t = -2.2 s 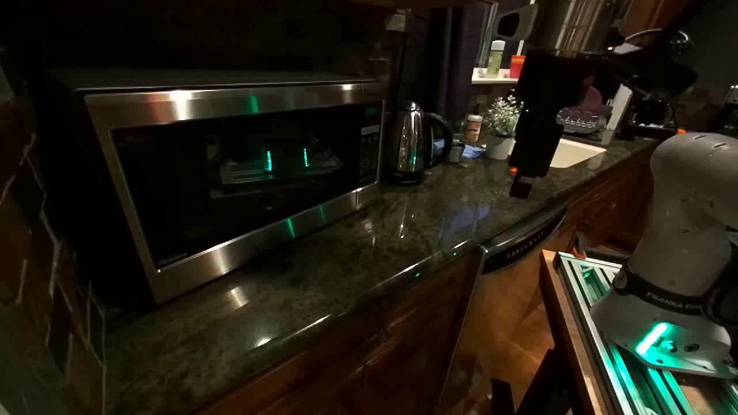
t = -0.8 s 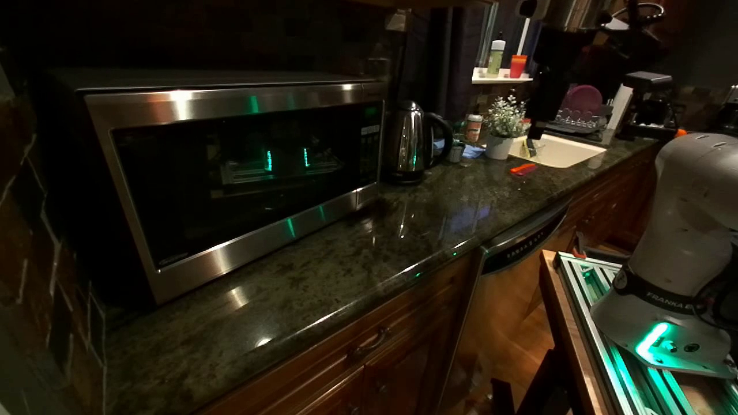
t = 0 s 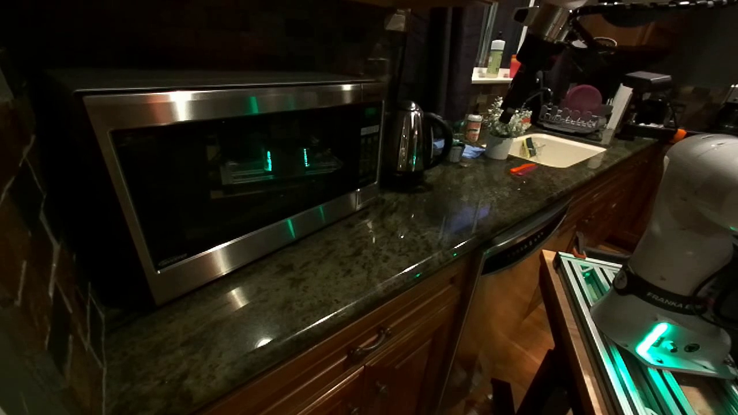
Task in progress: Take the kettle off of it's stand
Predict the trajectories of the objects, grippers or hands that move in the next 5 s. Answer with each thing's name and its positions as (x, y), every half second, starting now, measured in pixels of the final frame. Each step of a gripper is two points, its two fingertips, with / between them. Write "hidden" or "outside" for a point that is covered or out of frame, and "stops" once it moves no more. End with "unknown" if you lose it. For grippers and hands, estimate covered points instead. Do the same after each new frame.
gripper: (504, 109)/(503, 121) (502, 110)/(501, 121) (473, 112)/(471, 122) (466, 120)/(463, 131) (455, 111)/(454, 121) (443, 112)/(443, 120) (436, 116)/(436, 121) (432, 121)/(432, 125) (427, 123)/(427, 125) (426, 122)/(426, 124) (423, 115)/(423, 117)

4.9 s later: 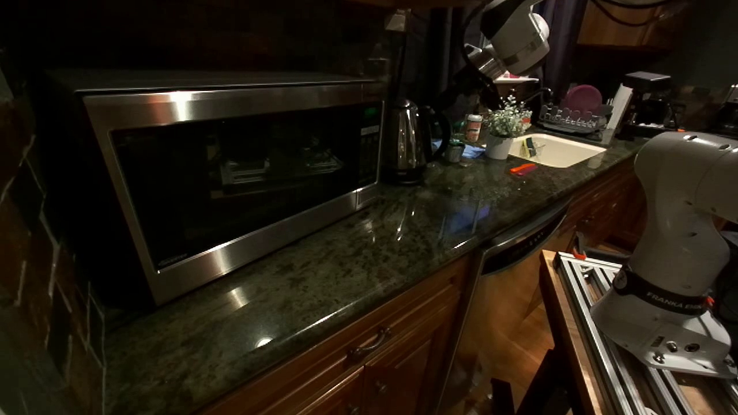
gripper: (423, 116)/(423, 119) (418, 96)/(419, 98) (421, 86)/(422, 88) (426, 88)/(426, 89) (431, 97)/(430, 99) (436, 101)/(432, 107) (438, 113)/(434, 122) (434, 122)/(432, 127) (432, 123)/(430, 127) (430, 118)/(428, 122) (428, 113)/(426, 116)

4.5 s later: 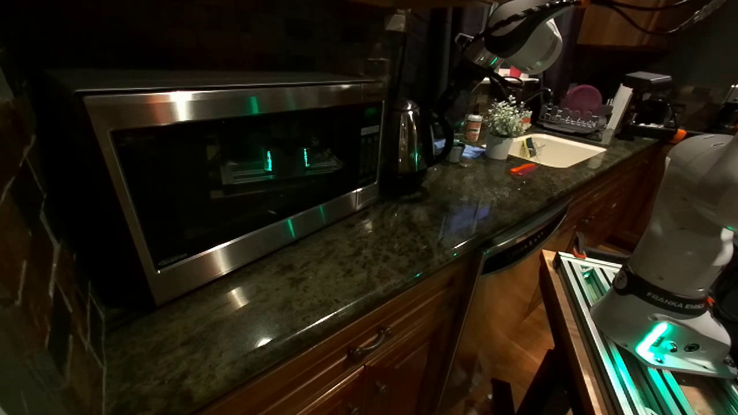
stainless steel kettle with black handle: (412, 138) (413, 139) (416, 141) (423, 149) (428, 157) (434, 163) (439, 166) stops
gripper: (430, 118)/(428, 122) (428, 113)/(426, 116) (429, 116)/(428, 119) (433, 121)/(432, 124) (439, 127)/(439, 131) (452, 136)/(455, 138) (461, 142)/(465, 146) (463, 142)/(469, 147) (471, 130)/(481, 139) (488, 120)/(490, 119) (477, 111)/(462, 111)

